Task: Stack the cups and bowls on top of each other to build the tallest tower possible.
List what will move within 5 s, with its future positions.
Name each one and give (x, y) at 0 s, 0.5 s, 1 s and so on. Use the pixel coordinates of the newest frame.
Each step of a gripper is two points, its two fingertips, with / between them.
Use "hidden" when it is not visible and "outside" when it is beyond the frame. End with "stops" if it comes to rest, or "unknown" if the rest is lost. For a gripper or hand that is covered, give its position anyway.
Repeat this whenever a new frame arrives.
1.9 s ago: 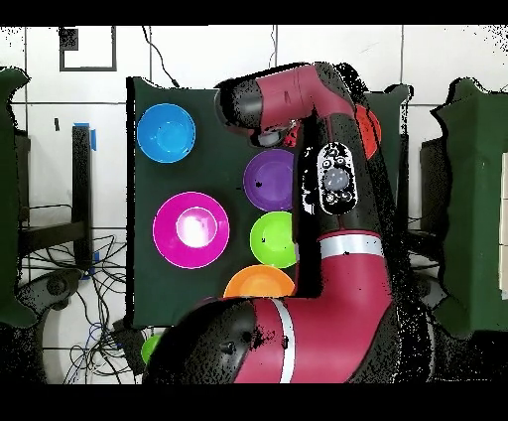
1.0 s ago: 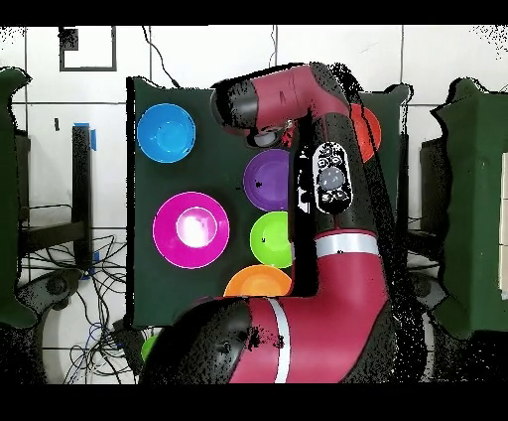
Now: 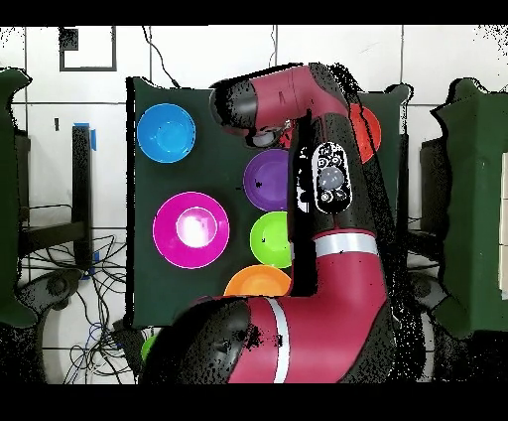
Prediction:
red cup: (304, 133) (301, 135) (296, 138) (291, 142) (295, 141) (301, 136) stops

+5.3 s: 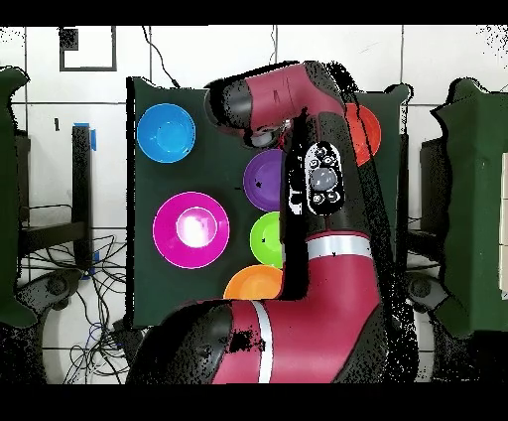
gripper: (281, 131)/(281, 131) (284, 126)/(284, 126) stops

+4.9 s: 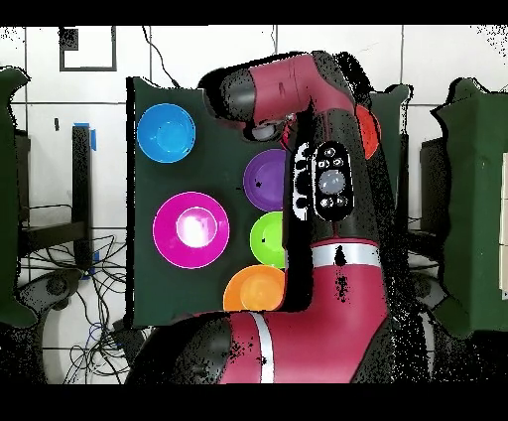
gripper: (282, 122)/(282, 122) (285, 124)/(285, 124) (289, 125)/(289, 125) (294, 127)/(294, 127) (297, 128)/(297, 128) (295, 130)/(295, 130) (293, 131)/(293, 131) (292, 131)/(292, 131) (289, 130)/(289, 130) stops

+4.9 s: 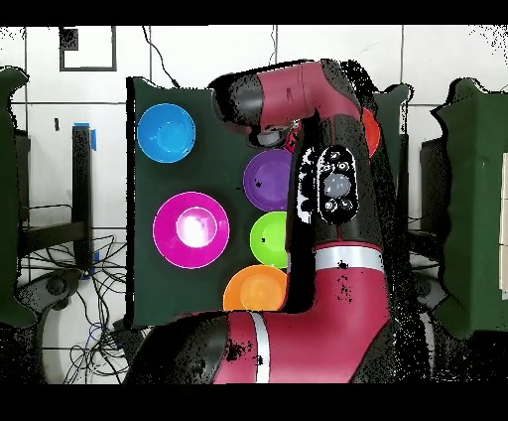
gripper: (287, 130)/(287, 130) (286, 130)/(286, 130) (284, 130)/(284, 130) (283, 130)/(283, 130) (282, 133)/(282, 133) (280, 139)/(280, 139) (280, 139)/(280, 139) (280, 139)/(280, 139) (280, 139)/(280, 139) (275, 141)/(286, 138) (270, 142)/(285, 138)

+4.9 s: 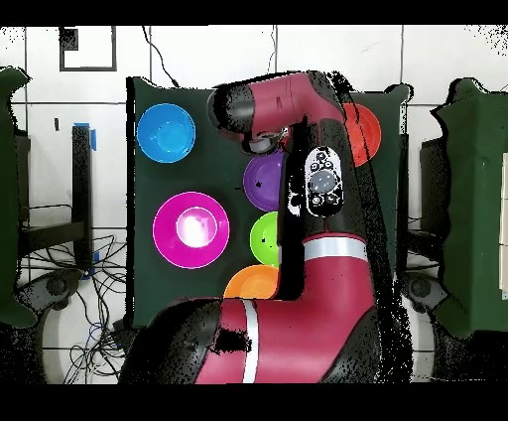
gripper: (271, 142)/(287, 138) (270, 142)/(286, 138) (278, 139)/(294, 134) (282, 132)/(298, 127) (279, 134)/(295, 129) (279, 133)/(296, 129) (274, 133)/(292, 128) (264, 130)/(281, 126) (253, 133)/(271, 130) (241, 137)/(259, 136) (244, 142)/(261, 142)

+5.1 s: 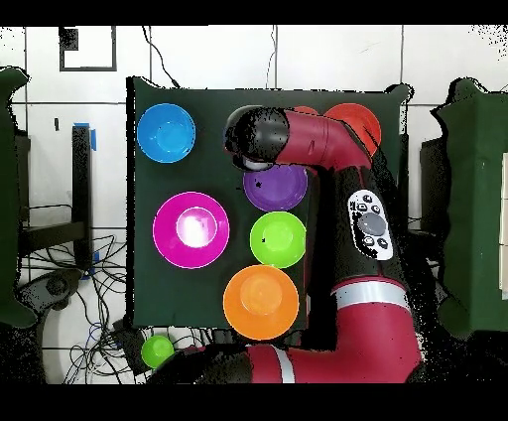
gripper: (243, 141)/(260, 142) (240, 145)/(256, 146) (229, 147)/(246, 148) (213, 155)/(231, 156) (204, 147)/(222, 149) (205, 138)/(222, 140) (200, 135)/(217, 137) (189, 137)/(206, 139) (175, 146)/(191, 148) (179, 153)/(195, 155) (185, 153)/(201, 156)

